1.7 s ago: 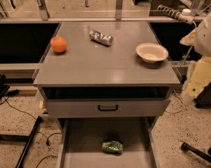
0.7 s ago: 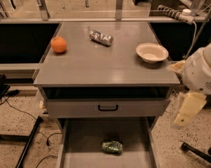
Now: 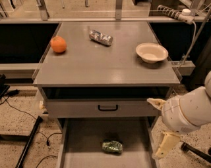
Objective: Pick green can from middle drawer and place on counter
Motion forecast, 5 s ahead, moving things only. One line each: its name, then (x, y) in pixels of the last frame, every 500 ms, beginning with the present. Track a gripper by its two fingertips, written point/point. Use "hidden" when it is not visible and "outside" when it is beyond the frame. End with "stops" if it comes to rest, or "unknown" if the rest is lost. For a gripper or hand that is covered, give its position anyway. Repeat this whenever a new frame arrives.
robot gripper: (147, 100)/(154, 157) (143, 105)/(151, 160) (141, 113)/(146, 163) (139, 118)/(142, 164) (137, 119)/(140, 164) (134, 122)/(138, 165) (128, 128)/(133, 167) (123, 132)/(128, 167) (120, 132)/(122, 167) (117, 131)/(118, 166) (115, 135)/(114, 163)

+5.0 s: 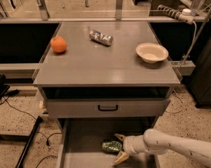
crumpled green can: (112, 146) (112, 147) (113, 147) (115, 147) (117, 147) (120, 138) (123, 128) (128, 117) (134, 108) (140, 94) (143, 70)
robot gripper: (115, 135)/(114, 163) (114, 139)/(113, 157) (115, 140)/(114, 155) (116, 139)/(117, 156) (118, 139)/(119, 157) (121, 129)/(123, 147) (124, 119)/(126, 138) (129, 106)/(131, 127) (135, 97)/(136, 119) (140, 83)/(141, 106) (144, 58)/(145, 83)

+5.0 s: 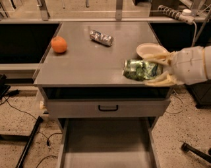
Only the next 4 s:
crumpled green can: (143, 70) (134, 48) (125, 41) (117, 43) (109, 50) (107, 55) (107, 57) stops
robot gripper: (144, 58)/(145, 83) (138, 36)/(136, 60) (130, 29)/(127, 51) (121, 33)/(119, 52) (112, 41)/(112, 58) (109, 45)/(110, 62) (109, 48)/(110, 64) stops

